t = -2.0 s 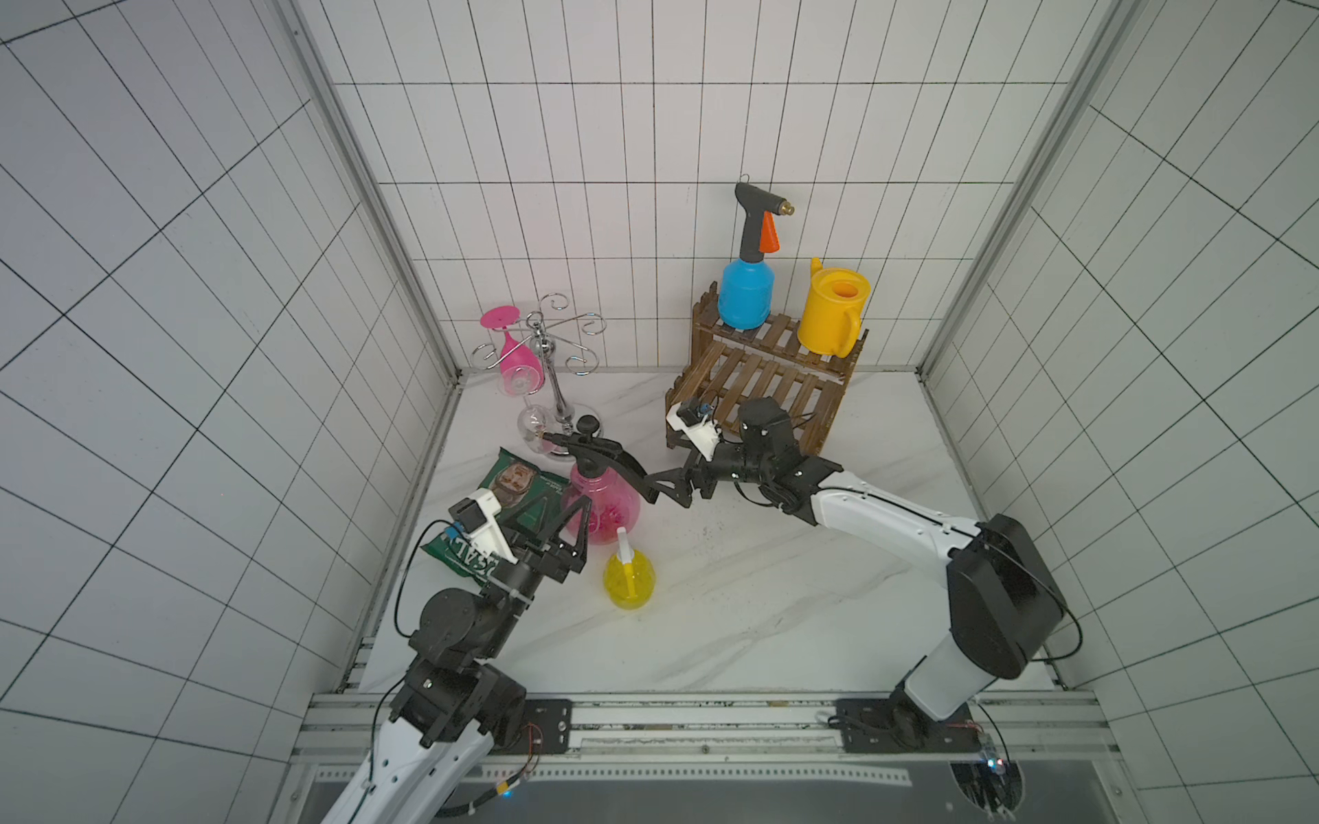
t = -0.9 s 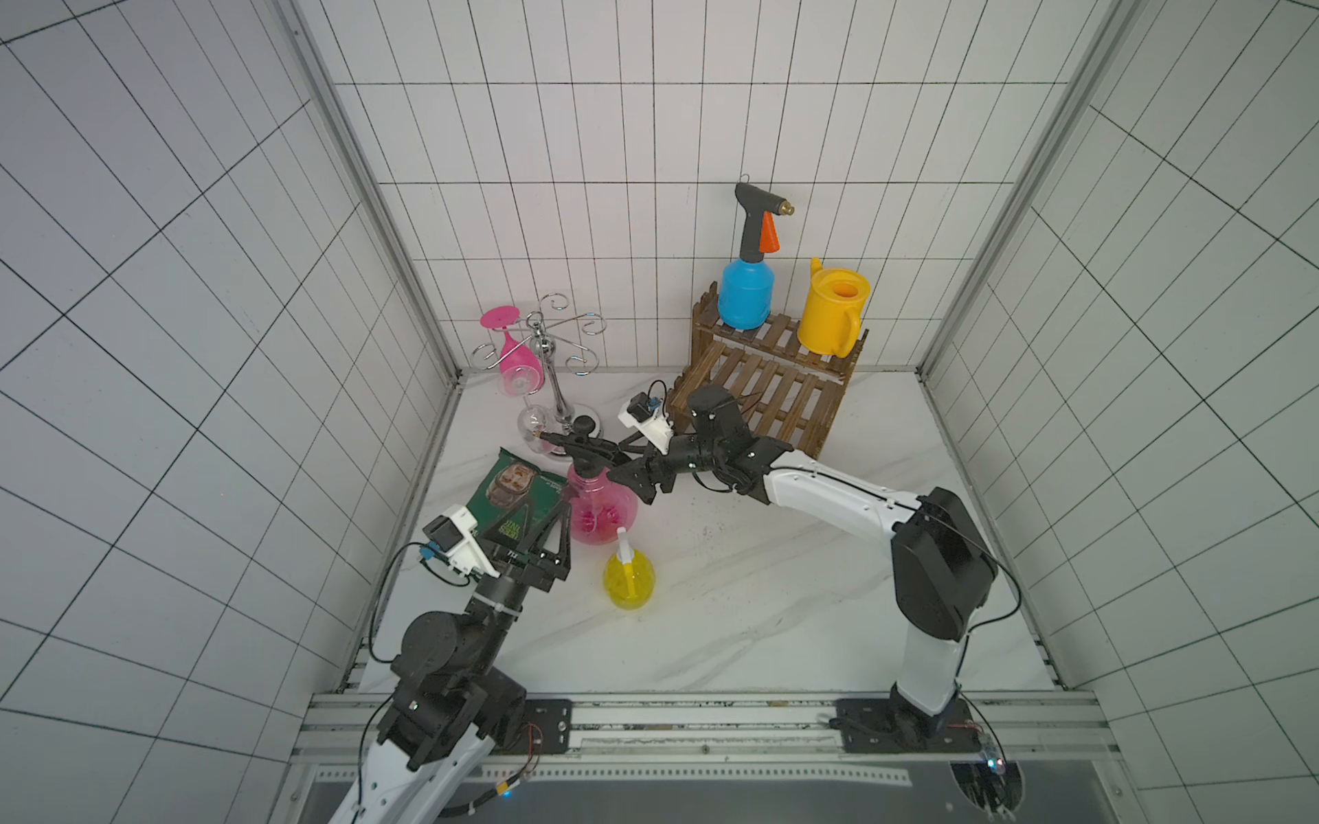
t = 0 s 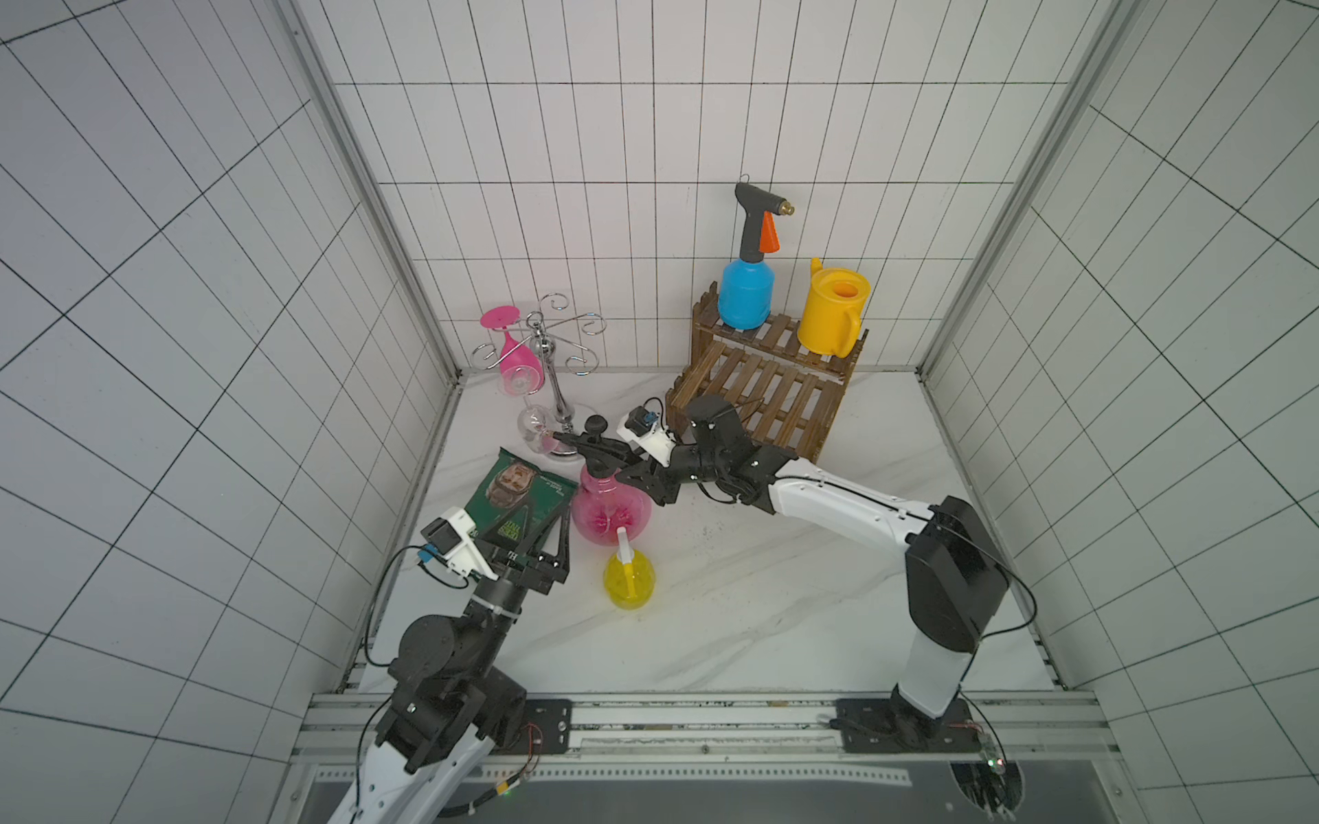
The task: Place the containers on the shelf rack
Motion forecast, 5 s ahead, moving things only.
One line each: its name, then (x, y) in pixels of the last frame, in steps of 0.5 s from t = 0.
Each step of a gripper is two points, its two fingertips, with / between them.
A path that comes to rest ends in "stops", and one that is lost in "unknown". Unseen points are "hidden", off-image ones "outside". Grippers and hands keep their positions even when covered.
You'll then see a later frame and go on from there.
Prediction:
pink pressure sprayer with black handle: (612, 488) (657, 447) (690, 400) (708, 363) (713, 353) stops
robot's left gripper: (532, 497)/(566, 504) (532, 498)/(566, 505) (542, 496)/(578, 502) (556, 496)/(593, 502) (556, 496)/(593, 502) (556, 496)/(592, 502) (555, 496)/(592, 502) (555, 496)/(591, 502) (554, 496)/(590, 502) (555, 496)/(590, 503) (586, 495)/(619, 504)
robot's right gripper: (615, 475)/(620, 462) (671, 435)/(678, 422) (708, 387)/(717, 376) (721, 349)/(731, 341) (725, 334)/(736, 327) (723, 325)/(734, 318) (721, 322)/(731, 316) (715, 323)/(733, 311) (709, 332)/(740, 311) (732, 352)/(768, 324) (748, 455)/(775, 412)

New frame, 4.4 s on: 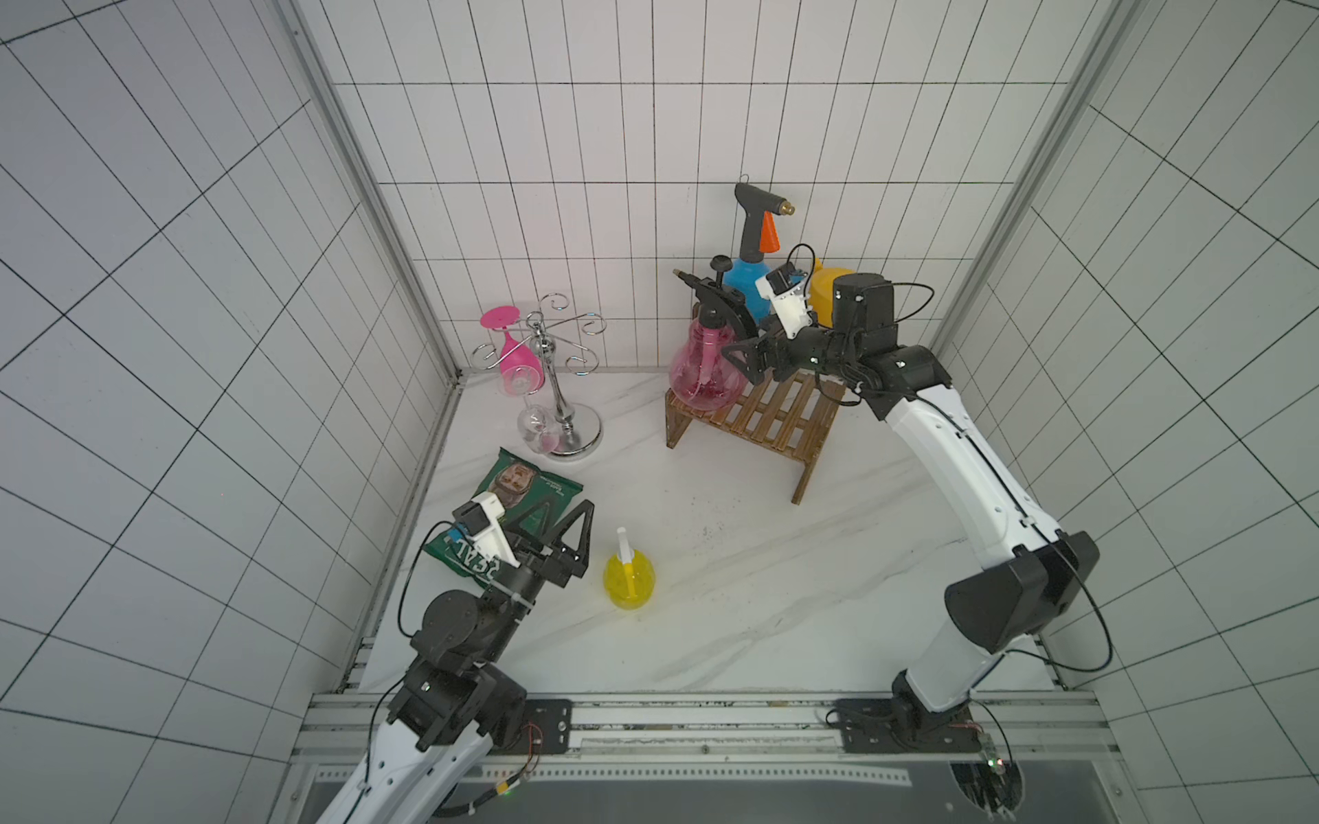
yellow spray bottle with white head: (629, 573) (629, 573) (629, 573) (629, 573) (629, 573) (629, 573) (630, 574) (630, 575) (633, 579) (680, 556) (740, 556)
robot's left gripper: (554, 496)/(590, 503) (576, 494)/(610, 503) (599, 500)/(631, 508) (583, 497)/(617, 501) (565, 497)/(601, 496) (548, 501)/(583, 493) (541, 507)/(574, 492) (540, 508)/(573, 494) (541, 508)/(574, 494) (561, 502)/(595, 497) (669, 524)/(693, 556)
robot's right gripper: (725, 347)/(759, 321) (757, 429)/(788, 390) (681, 559)/(695, 504) (674, 602)/(692, 547) (652, 619)/(675, 564) (643, 615)/(673, 567) (619, 586)/(667, 552) (627, 571)/(662, 551) (641, 570)/(653, 562) (692, 551)/(696, 548) (766, 552)/(769, 549)

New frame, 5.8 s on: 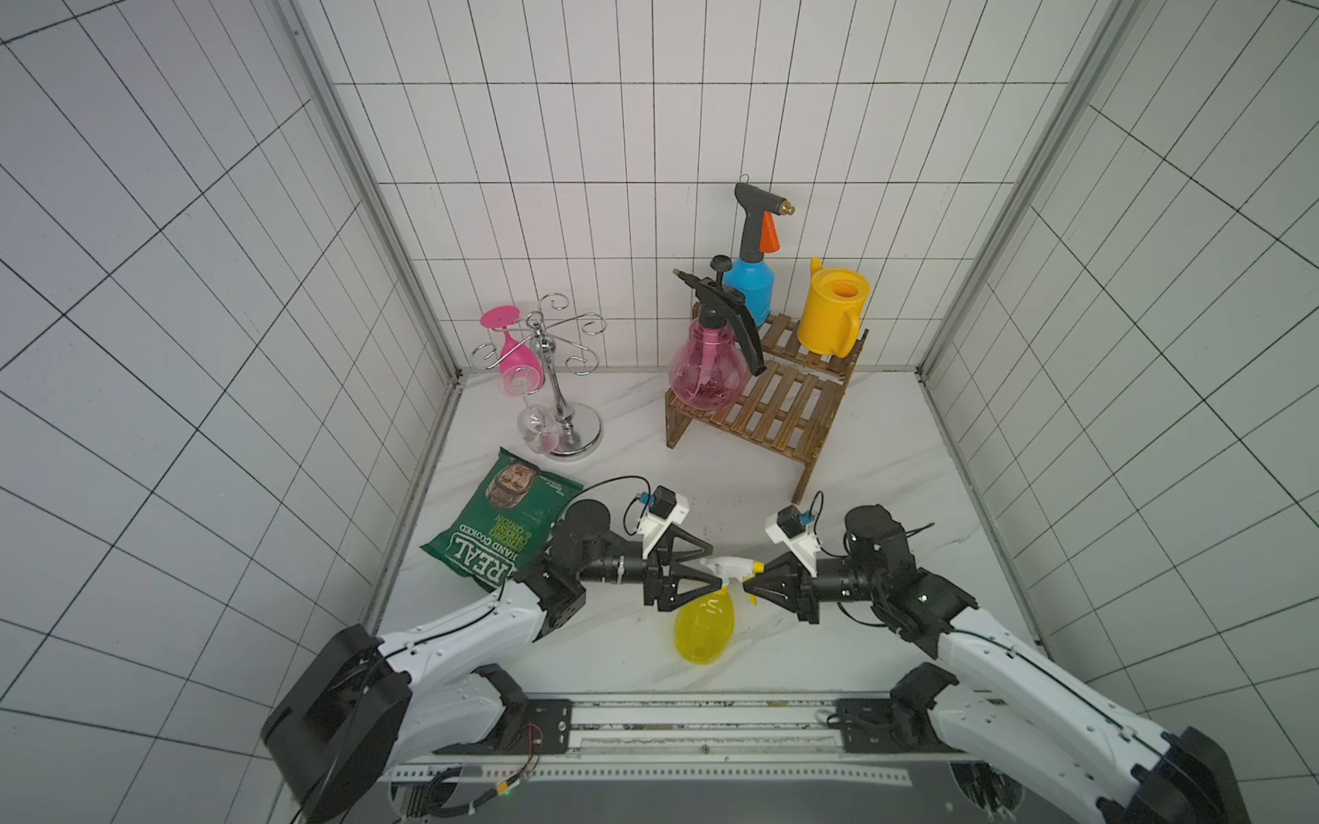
yellow spray bottle with white head: (707, 614) (708, 623) (707, 625) (705, 630) (705, 637) (710, 625) (721, 587) (754, 486) (768, 438) (773, 415) (774, 409)
robot's left gripper: (712, 551)/(719, 584) (728, 559)/(732, 586) (728, 572)/(731, 594) (728, 578)/(730, 597) (729, 583)/(730, 593) (727, 575)/(728, 584) (718, 533)/(723, 541) (745, 439)/(753, 445) (779, 378)/(787, 384) (798, 362)/(805, 369) (800, 357)/(807, 364)
robot's right gripper: (743, 584)/(744, 581) (741, 592)/(742, 588) (742, 592)/(742, 588) (741, 595)/(741, 591) (737, 600)/(737, 596) (741, 599)/(747, 563) (811, 544)/(851, 521) (846, 528)/(896, 533) stops

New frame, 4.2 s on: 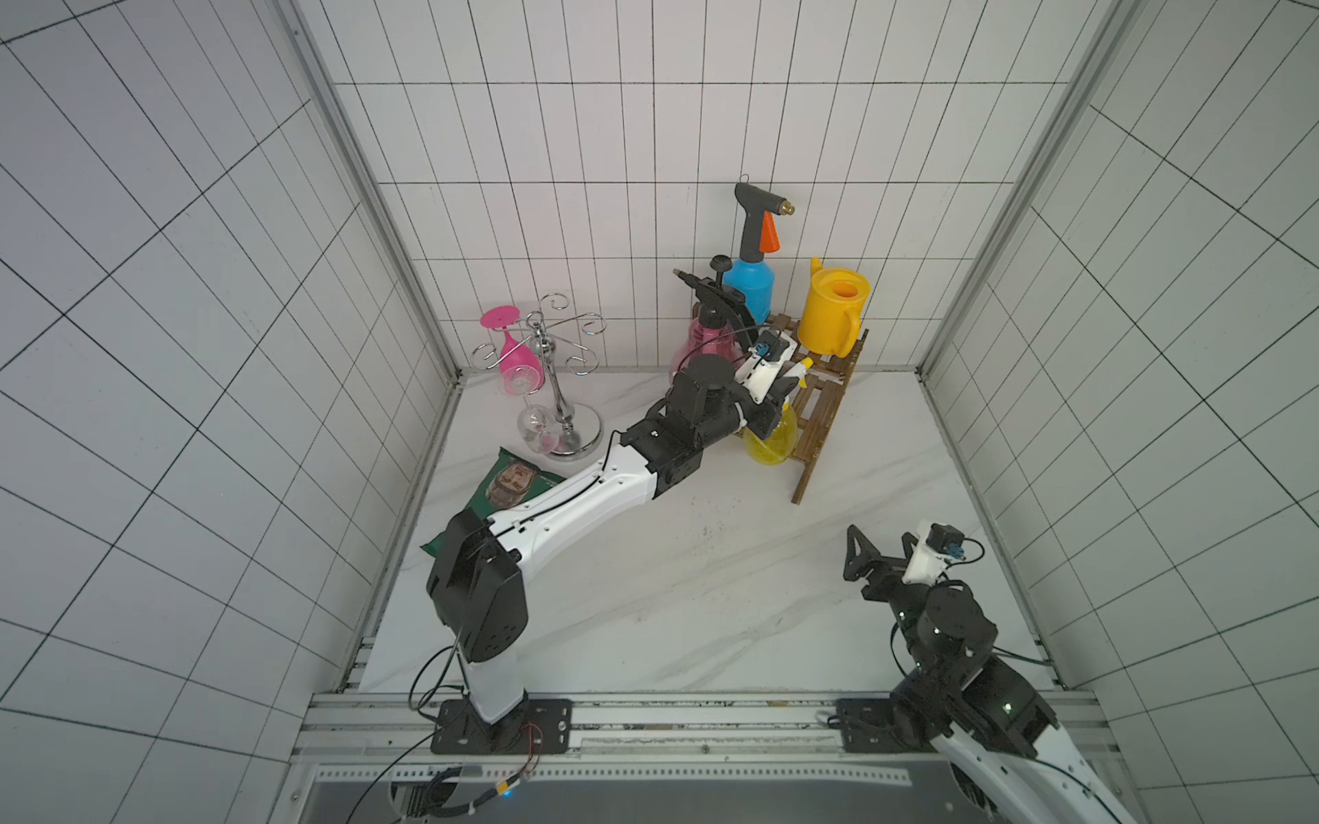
robot's left gripper: (789, 375)/(796, 381) (796, 357)/(804, 364) (801, 357)/(808, 363) (797, 353)/(806, 360) (792, 351)/(812, 368) (783, 345)/(817, 371) (765, 327)/(807, 357) (688, 390)/(724, 413) (626, 480)/(667, 489) (493, 479)/(549, 468) (487, 481)/(536, 469)
robot's right gripper: (850, 528)/(902, 535) (850, 528)/(902, 535) (850, 528)/(902, 535) (850, 528)/(902, 535) (850, 528)/(902, 535) (850, 528)/(902, 535) (848, 529)/(899, 534) (835, 534)/(885, 532) (805, 540)/(849, 526) stops

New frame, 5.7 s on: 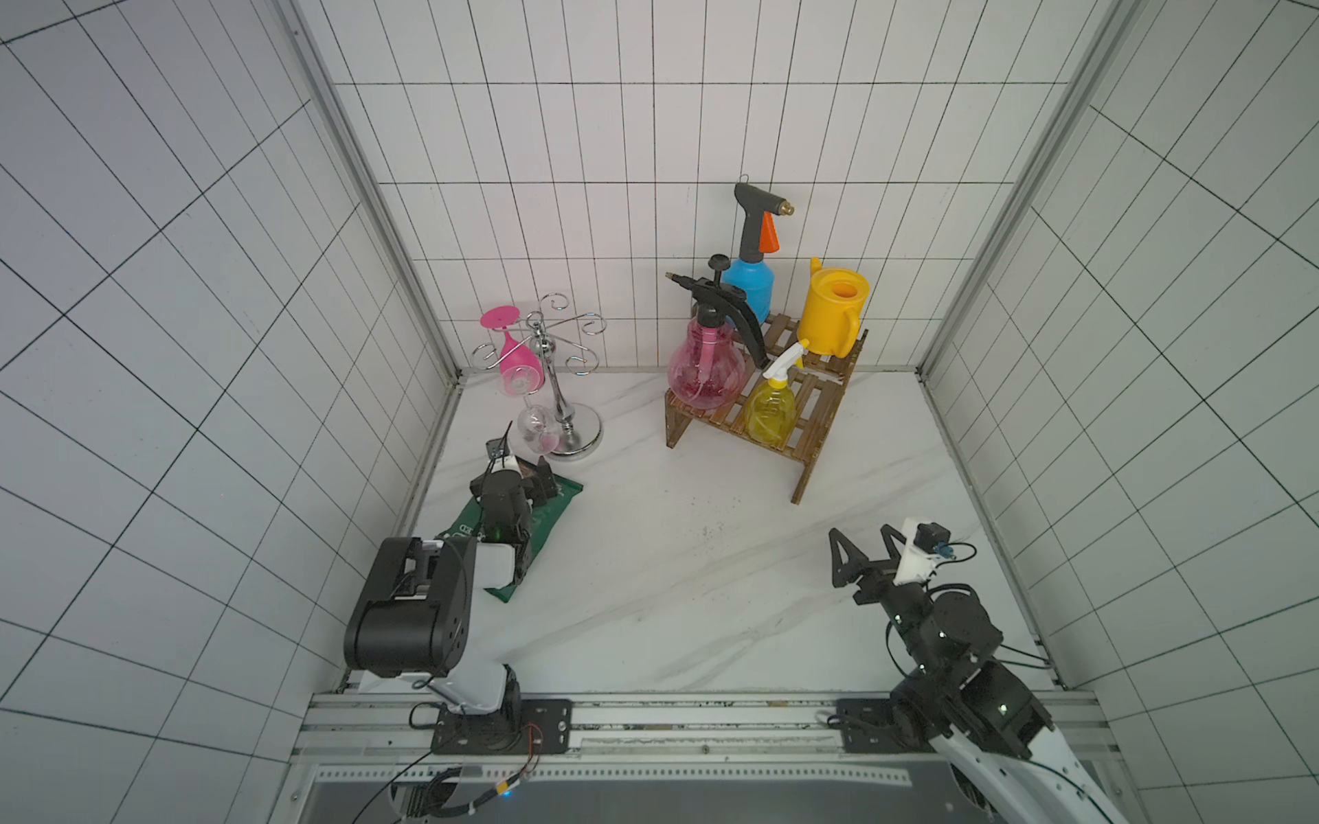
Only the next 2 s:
robot's right gripper: (832, 531)/(880, 527) (884, 501)/(943, 517) (891, 493)/(943, 513) (875, 470)/(924, 483) (867, 495)/(917, 505)

